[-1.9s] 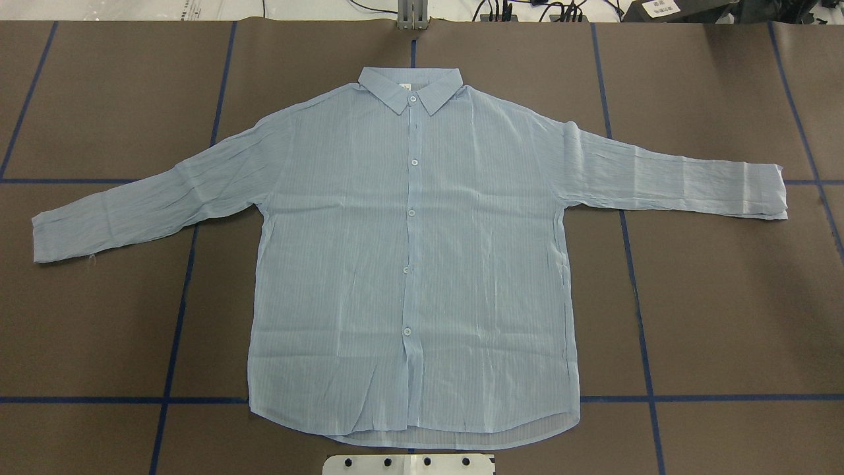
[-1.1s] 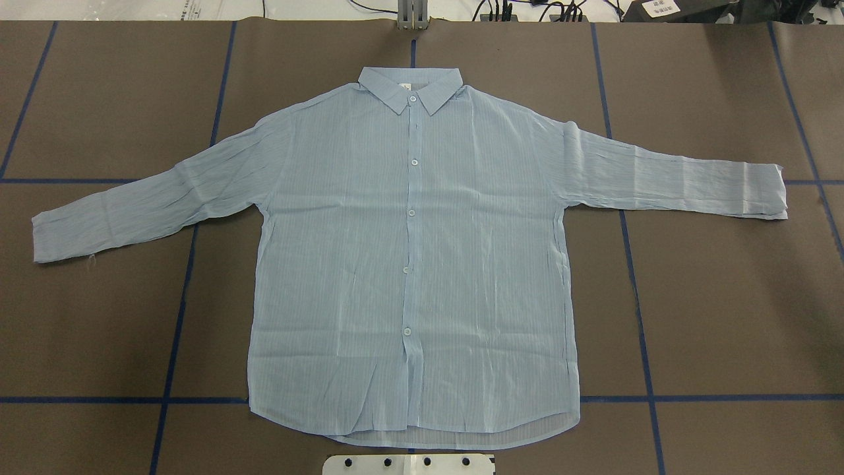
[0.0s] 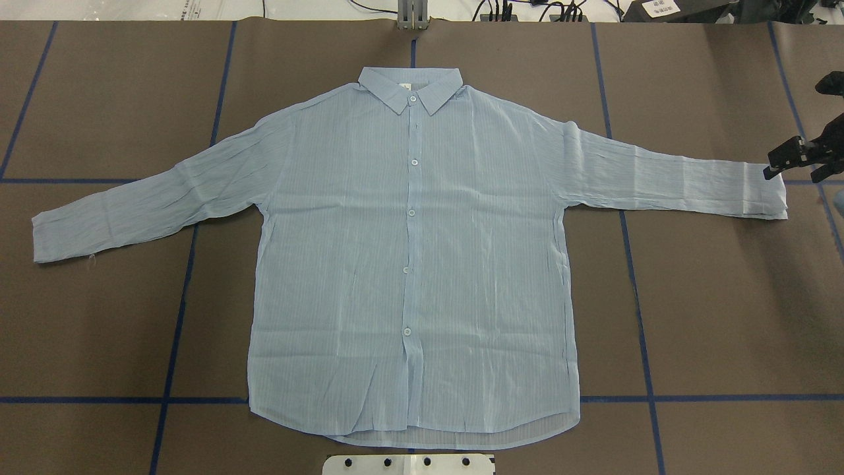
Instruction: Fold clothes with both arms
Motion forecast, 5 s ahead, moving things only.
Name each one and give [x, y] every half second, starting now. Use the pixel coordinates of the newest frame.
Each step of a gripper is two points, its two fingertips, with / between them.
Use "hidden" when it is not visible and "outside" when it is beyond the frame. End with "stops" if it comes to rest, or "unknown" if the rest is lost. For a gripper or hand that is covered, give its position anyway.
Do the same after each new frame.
light blue button-up shirt: [411, 251] [411, 251] [411, 251] [411, 251] [411, 251] [409, 251] [401, 251] [391, 254] [382, 257] stops
robot's left gripper: outside outside outside outside outside outside outside outside outside outside [4, 169]/[48, 171]
robot's right gripper: [767, 175]/[811, 177] [763, 158]/[803, 161] [752, 157]/[790, 162] [757, 165]/[791, 170] [768, 172]/[777, 174] [749, 156]/[749, 156] [642, 139]/[643, 139] [497, 110]/[497, 111] [382, 114]/[383, 115] [324, 130]/[352, 153] [318, 118]/[358, 154]

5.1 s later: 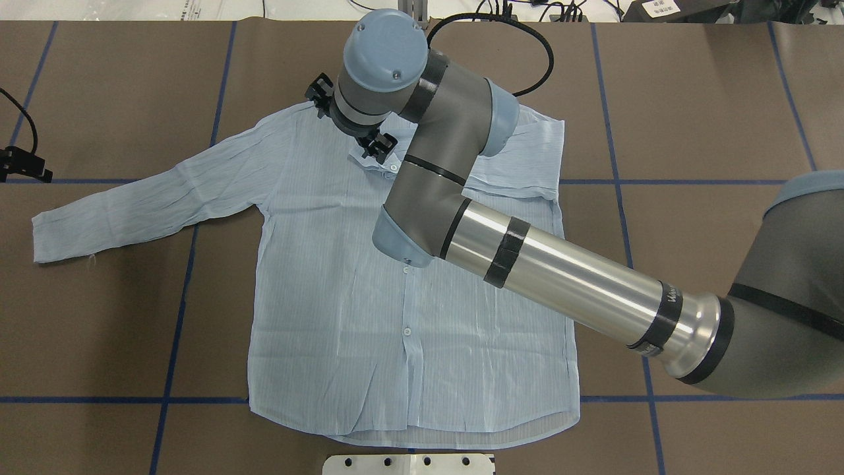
light blue button-up shirt: [381, 257] [381, 257] [381, 257] [383, 257] [389, 257] [400, 259] [408, 261] [413, 264] stops
robot's left gripper: [6, 175]/[49, 176] [23, 200]/[61, 200] [41, 212]/[71, 212] [57, 217]/[60, 216] [92, 195]/[93, 195] [225, 160]/[226, 159] [376, 148]/[377, 147] [459, 155]/[469, 149] [452, 167]/[494, 141] [378, 184]/[420, 158] [354, 180]/[395, 156]
robot's right gripper: [323, 117]/[364, 153] [354, 113]/[395, 149] [363, 110]/[403, 145] [365, 107]/[404, 142] [389, 108]/[429, 143] [490, 105]/[531, 135] [564, 109]/[606, 135] [587, 125]/[630, 147] [544, 166]/[584, 191] [516, 278]/[561, 306] [520, 363]/[564, 395]

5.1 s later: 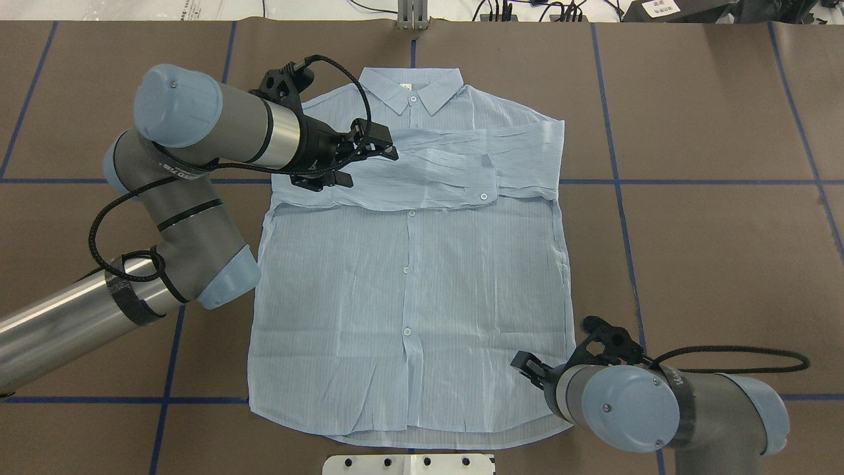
light blue button-up shirt: [414, 264] [414, 264] [414, 264] [414, 264] [414, 264] [414, 264] [414, 264] [414, 264] [414, 264] [414, 264] [416, 230]
robot's left gripper: [354, 180]/[395, 156] [353, 180]/[395, 156] [353, 181]/[394, 157] [353, 181]/[394, 157] [334, 194]/[374, 170] [288, 286]/[333, 267] [240, 371]/[287, 354] [241, 401]/[283, 386] [259, 403]/[268, 400] [263, 397]/[263, 397] [291, 271]/[291, 271]
robot's right gripper: [525, 368]/[569, 400] [543, 379]/[584, 409] [553, 385]/[590, 412] [567, 398]/[575, 404] [569, 408]/[569, 408] [570, 397]/[570, 397] [570, 396]/[570, 396] [570, 396]/[570, 396] [569, 396]/[569, 396] [568, 386]/[568, 386] [567, 296]/[567, 296]

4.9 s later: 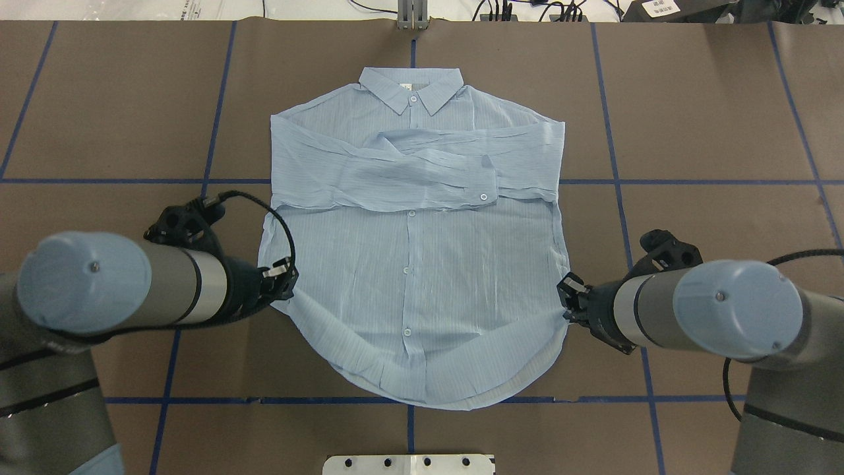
light blue button-up shirt: [415, 237] [417, 185] [416, 165] [415, 157] [415, 157] [415, 157] [415, 157] [415, 157] [415, 157] [415, 158] [429, 174]
robot's left gripper: [287, 292]/[287, 292] [287, 163]/[287, 163] [283, 95]/[283, 94] [286, 81]/[286, 81] [285, 89]/[285, 89] [272, 94]/[289, 87] [262, 95]/[297, 81] [263, 95]/[297, 81] [260, 96]/[294, 82] [250, 111]/[285, 97] [232, 168]/[266, 152]
robot's right gripper: [568, 313]/[568, 313] [573, 182]/[573, 182] [567, 111]/[567, 111] [558, 102]/[558, 102] [551, 105]/[557, 109] [547, 111]/[574, 130] [551, 177]/[587, 208] [545, 189]/[578, 217] [548, 194]/[563, 207] [553, 210]/[553, 210] [579, 237]/[579, 237]

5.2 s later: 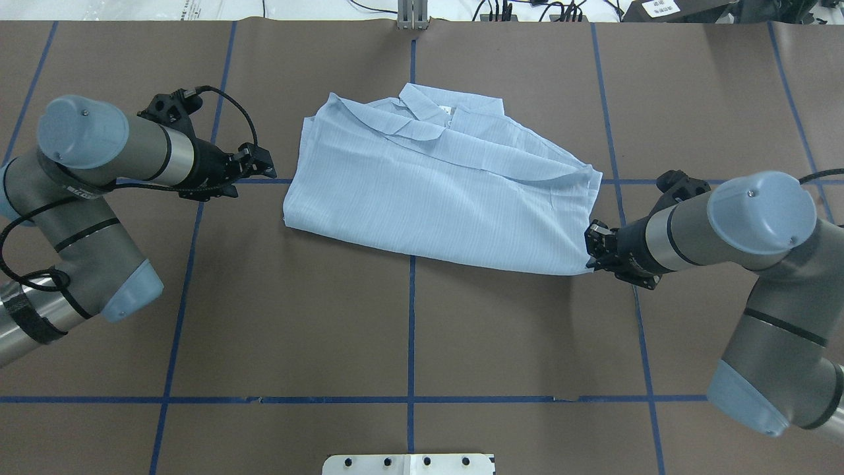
light blue button-up shirt: [438, 183] [471, 236] [486, 282] [483, 288] [483, 288] [483, 288] [461, 266] [435, 239] stops
robot's left gripper: [239, 191]/[274, 174] [274, 237]/[309, 216] [307, 243]/[341, 223] [320, 246]/[350, 229] [318, 250]/[345, 234] [333, 243]/[334, 242] [329, 163]/[330, 163] [340, 93]/[342, 93] [339, 90]/[360, 80] [294, 113]/[336, 93] [289, 128]/[333, 106]
robot's right gripper: [590, 265]/[590, 265] [590, 369]/[591, 370] [582, 441]/[583, 441] [569, 445]/[593, 462] [565, 372]/[616, 413] [570, 341]/[618, 384] [569, 325]/[616, 368] [529, 270]/[570, 313] [491, 241]/[531, 278] [463, 295]/[514, 304] [470, 338]/[518, 322]

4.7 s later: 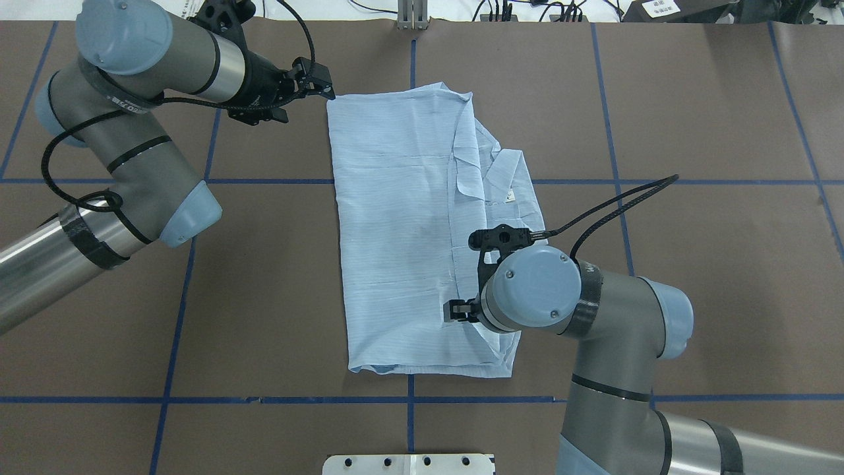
robot's left gripper: [289, 116]/[332, 96] [295, 140]/[339, 117] [298, 149]/[343, 125] [296, 149]/[343, 124] [301, 159]/[348, 133] [305, 167]/[352, 140] [306, 166]/[353, 140] [305, 166]/[352, 140] [303, 167]/[351, 140] [302, 167]/[351, 140] [311, 203]/[358, 176]
robot's right gripper: [463, 315]/[515, 312] [476, 342]/[523, 323] [511, 310]/[554, 285] [574, 312]/[620, 288] [533, 316]/[586, 320] [488, 325]/[524, 362] [484, 328]/[507, 372] [484, 333]/[506, 374] [487, 337]/[506, 374] [493, 343]/[499, 354] [490, 343]/[491, 344]

